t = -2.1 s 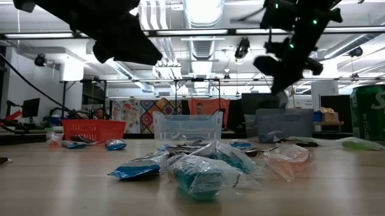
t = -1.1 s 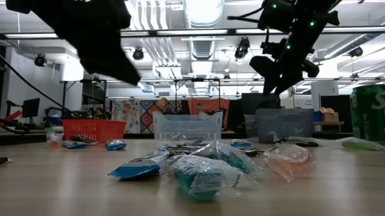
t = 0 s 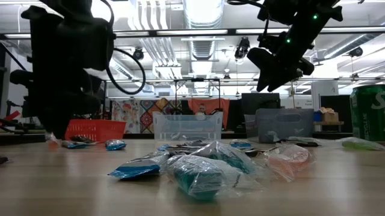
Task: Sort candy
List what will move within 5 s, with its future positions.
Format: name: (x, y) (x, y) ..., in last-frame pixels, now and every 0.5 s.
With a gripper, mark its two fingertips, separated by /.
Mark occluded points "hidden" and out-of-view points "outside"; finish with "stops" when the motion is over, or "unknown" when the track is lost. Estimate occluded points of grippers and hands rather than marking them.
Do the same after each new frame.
orange candy in clear wrapper: (54, 142) (51, 143) (65, 122) (95, 100) (100, 112) hidden hidden hidden hidden hidden hidden
robot's left gripper: (50, 131)/(57, 136) (53, 139)/(53, 140) (74, 108)/(74, 108) (96, 95)/(96, 95) (99, 109)/(100, 109) (99, 108)/(102, 110) (117, 95)/(119, 96) (129, 72)/(132, 71) (133, 74)/(135, 73) stops
robot's right gripper: (259, 90)/(268, 90) (259, 90)/(268, 90) (259, 90)/(268, 90) (257, 89)/(266, 89) (256, 90)/(264, 92) (263, 50)/(269, 65) (360, 72)/(373, 84) outside outside outside outside

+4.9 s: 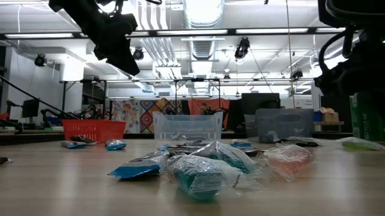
red candy in clear wrapper: hidden (370, 116) (273, 54) (196, 67) (150, 79) (122, 90) (99, 103) hidden hidden hidden hidden
robot's left gripper: (134, 73)/(137, 72) (138, 63)/(140, 60) (132, 41)/(130, 34) (114, 19)/(113, 11) (96, 24)/(96, 15) (92, 18)/(92, 8) (93, 18)/(92, 9) (94, 20)/(94, 11) (94, 23)/(93, 14) (81, 46)/(75, 37) outside
robot's right gripper: outside (365, 117)/(365, 117) (264, 56)/(264, 56) (180, 60)/(180, 60) (143, 73)/(143, 73) (111, 82)/(111, 82) (101, 96)/(102, 96) (100, 103)/(107, 104) (117, 78)/(122, 81) (174, 18)/(174, 26) (201, 10)/(200, 20)

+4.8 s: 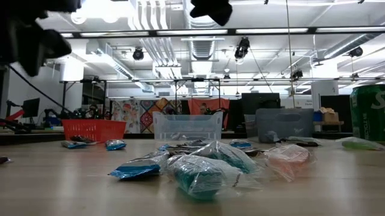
dark brown wrapped candy bar: (2, 160) (2, 160) (2, 160) (2, 160) (13, 160) (23, 159) (23, 159) (23, 159) (23, 159) (24, 159) (29, 159)
blue and white candy packet: hidden hidden hidden (1, 156) (3, 152) (5, 148) (5, 151) (5, 152) (5, 152) (6, 150) (41, 98)
robot's left gripper: (29, 77)/(9, 67) outside outside outside outside outside (1, 124)/outside (21, 136)/outside (10, 156)/outside (4, 161)/outside (36, 107)/(36, 107)
robot's right gripper: (195, 5)/(194, 15) (206, 19)/(205, 28) (208, 17)/(207, 27) (210, 18)/(208, 28) (213, 12)/(210, 23) (224, 48)/(222, 57) (228, 55)/(224, 63) (226, 53)/(223, 61) (224, 52)/(221, 60) (221, 49)/(218, 57) (207, 46)/(204, 54)

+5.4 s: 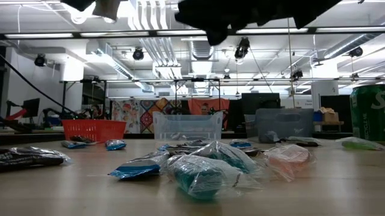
blue and white candy packet: (106, 6) (130, 9) (154, 13) (183, 23) (233, 62) (274, 92) hidden hidden hidden hidden hidden
robot's left gripper: outside (152, 3)/(152, 3) (171, 13)/(171, 13) (172, 13)/(172, 11) (153, 29)/(151, 24) (141, 35)/(141, 30) (138, 46)/(137, 43) (137, 44)/(134, 41) (140, 41)/(135, 38) (147, 38)/(143, 36) (149, 41)/(146, 39)
robot's right gripper: (180, 8)/(177, 17) outside outside outside (198, 41)/(198, 41) (267, 88)/(270, 87) (255, 87)/(264, 88) (254, 76)/(257, 84) (283, 88)/(286, 96) (308, 122)/(315, 124) (346, 132)/(357, 131)

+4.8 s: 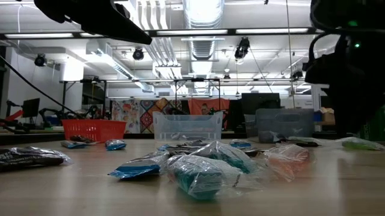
green candy in clear wrapper: (360, 144) (360, 144) (360, 144) (357, 143) (270, 82) (209, 45) (186, 41) (167, 51) (124, 77) (96, 103) hidden
robot's left gripper: (149, 41)/(146, 39) (151, 42)/(148, 40) (153, 42)/(151, 40) (154, 39)/(151, 37) (163, 15)/(158, 7) (187, 33)/(186, 25) (192, 32)/(191, 26) (186, 34)/(186, 34) (120, 66)/(120, 66) (95, 102)/(96, 102) (96, 108)/(101, 111)
robot's right gripper: (344, 132)/(355, 131) (355, 129)/(366, 128) (362, 137)/(370, 134) (364, 150)/(366, 149) (292, 102)/(292, 103) (206, 36)/(206, 37) (190, 41)/(190, 41) (187, 37)/(187, 42) (194, 59)/(201, 63) (195, 61)/(202, 65) (198, 66)/(206, 71)

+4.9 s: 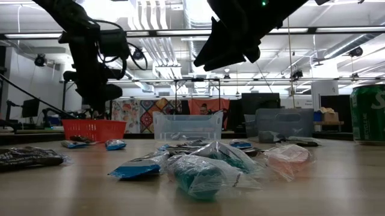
dark brown wrapped candy bar: (299, 143) (299, 143) (299, 143) (299, 143) (297, 144) (297, 144) (294, 142) (292, 142) (279, 124) (250, 76) (220, 69)
robot's left gripper: (95, 109)/(100, 111) (121, 95)/(126, 96) (149, 64)/(150, 64) (149, 66)/(150, 65) (149, 66)/(150, 65) (149, 66)/(150, 65) (153, 60)/(155, 59) (157, 63)/(160, 62) (162, 79)/(165, 79) (159, 58)/(162, 57) (145, 34)/(146, 30)
robot's right gripper: (197, 65)/(205, 69) (226, 85)/(232, 95) (290, 124)/(293, 120) (290, 129)/(290, 128) (289, 143)/(289, 143) (285, 124)/(285, 124) (301, 135)/(301, 133) (299, 159)/(300, 155) (291, 135)/(291, 135) (253, 74)/(253, 74) (221, 70)/(221, 70)

